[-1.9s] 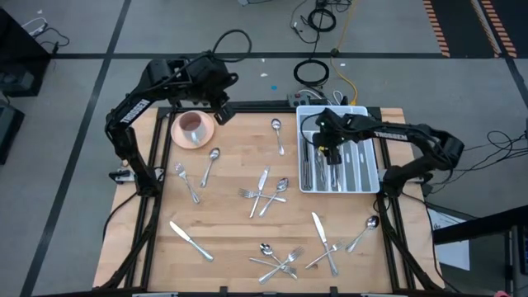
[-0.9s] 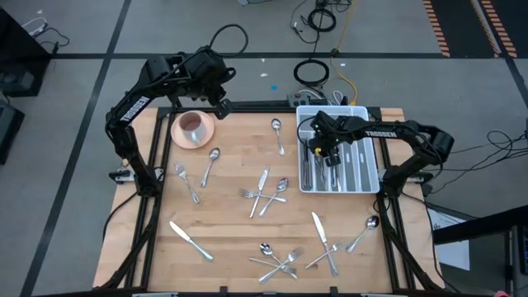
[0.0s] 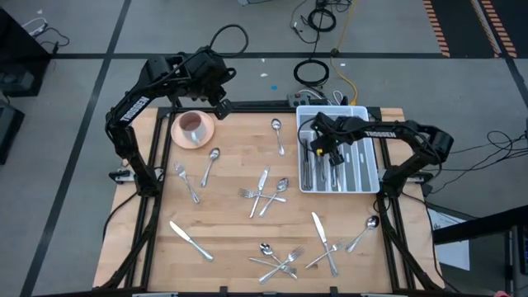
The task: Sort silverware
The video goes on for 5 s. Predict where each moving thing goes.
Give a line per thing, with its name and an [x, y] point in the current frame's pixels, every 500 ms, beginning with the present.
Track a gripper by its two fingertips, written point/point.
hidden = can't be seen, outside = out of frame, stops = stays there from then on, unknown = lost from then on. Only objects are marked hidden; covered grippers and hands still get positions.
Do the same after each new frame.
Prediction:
robot's right gripper: [320, 147]/[320, 147] [319, 139]/[319, 138] [335, 136]/[335, 136] [332, 135]/[332, 135] [324, 146]/[324, 146] [322, 141]/[321, 141] [315, 136]/[311, 131] [318, 142]/[314, 135] [320, 149]/[316, 142] [322, 145]/[322, 144] [327, 141]/[327, 141]

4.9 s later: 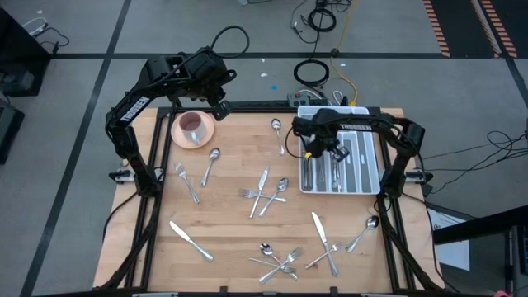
robot's right gripper: [330, 144]/[330, 144] [330, 136]/[330, 136] [331, 142]/[331, 142] [315, 142]/[315, 142] [317, 140]/[317, 140] [319, 137]/[319, 137] [327, 141]/[327, 141] [333, 142]/[333, 142] [331, 136]/[331, 136] [327, 136]/[327, 136] [326, 140]/[323, 138]

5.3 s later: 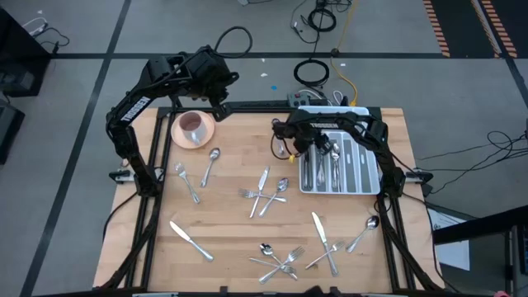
silver spoon: [210, 166] [210, 166] [210, 166] [210, 166] [210, 166] [210, 166] [209, 165] [216, 160] [250, 141] [266, 139] [268, 148]
robot's left gripper: [225, 90]/[227, 94] [238, 83]/[240, 87] [265, 139]/[265, 142] [220, 163]/[223, 163] [212, 159]/[215, 160] [211, 157]/[217, 159] [206, 164]/[216, 165] [211, 160]/[212, 160] [248, 143]/[249, 143] [273, 133]/[273, 133] [274, 157]/[273, 157]
robot's right gripper: [325, 137]/[321, 132] [307, 151]/[306, 145] [351, 159]/[351, 152] [351, 173]/[351, 166] [343, 165]/[343, 158] [342, 164]/[343, 158] [343, 164]/[343, 157] [342, 159]/[343, 152] [340, 156]/[341, 149] [328, 140]/[328, 131] [309, 131]/[308, 121]

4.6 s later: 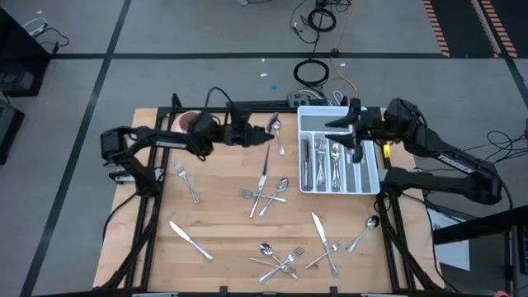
silver spoon: [269, 139] [268, 151] [268, 162] [268, 168] [268, 170] [279, 168] [322, 156] [334, 162] [336, 165] [335, 163] [335, 161]
robot's left gripper: [273, 138]/[273, 138] [273, 160]/[273, 160] [273, 163]/[273, 163] [275, 166]/[274, 166] [277, 166]/[276, 166] [281, 164]/[277, 163] [275, 167]/[276, 167] [275, 168]/[276, 167] [276, 166]/[276, 166] [278, 160]/[276, 159] [262, 159]/[256, 159]
robot's right gripper: [325, 135]/[325, 125] [305, 134]/[303, 124] [292, 145]/[288, 135] [282, 152]/[277, 143] [280, 149]/[279, 148] [282, 148]/[282, 148] [325, 140]/[325, 140] [332, 146]/[332, 146] [333, 150]/[333, 150] [335, 148]/[335, 144] [343, 133]/[344, 123]

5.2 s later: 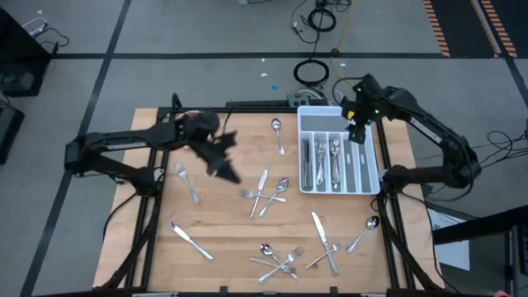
silver table knife: [191, 241] [191, 241] [191, 241] [191, 241] [191, 241] [191, 241] [191, 242] [195, 240] [199, 238] [207, 232] [215, 224]
robot's left gripper: [242, 181]/[241, 183] [199, 218]/[200, 227] [197, 240]/[196, 250] [203, 238]/[200, 248] [200, 243]/[197, 254] [202, 255]/[196, 265] [201, 251]/[194, 260] [203, 254]/[195, 260] [202, 255]/[200, 257] [224, 228]/[224, 228] [237, 210]/[237, 210]

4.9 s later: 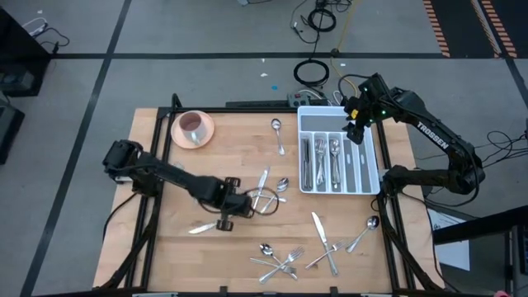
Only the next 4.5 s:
silver table knife: [215, 224] [215, 224] [215, 224] [215, 224] [214, 219] [225, 218] [229, 217] stops
robot's left gripper: [236, 207]/[236, 207] [229, 214]/[235, 219] [218, 217]/[223, 226] [218, 214]/[221, 224] [220, 216]/[221, 217] [231, 216]/[231, 216] [226, 201]/[226, 202] [202, 168]/[203, 169] [183, 162]/[184, 163] [176, 156]/[177, 157]
robot's right gripper: [342, 129]/[345, 120] [340, 129]/[343, 119] [337, 128]/[340, 118] [337, 127]/[341, 118] [337, 128]/[341, 118] [337, 127]/[340, 118] [304, 155]/[302, 142] [266, 199]/[260, 186] [230, 215]/[224, 202] [239, 215]/[234, 205]

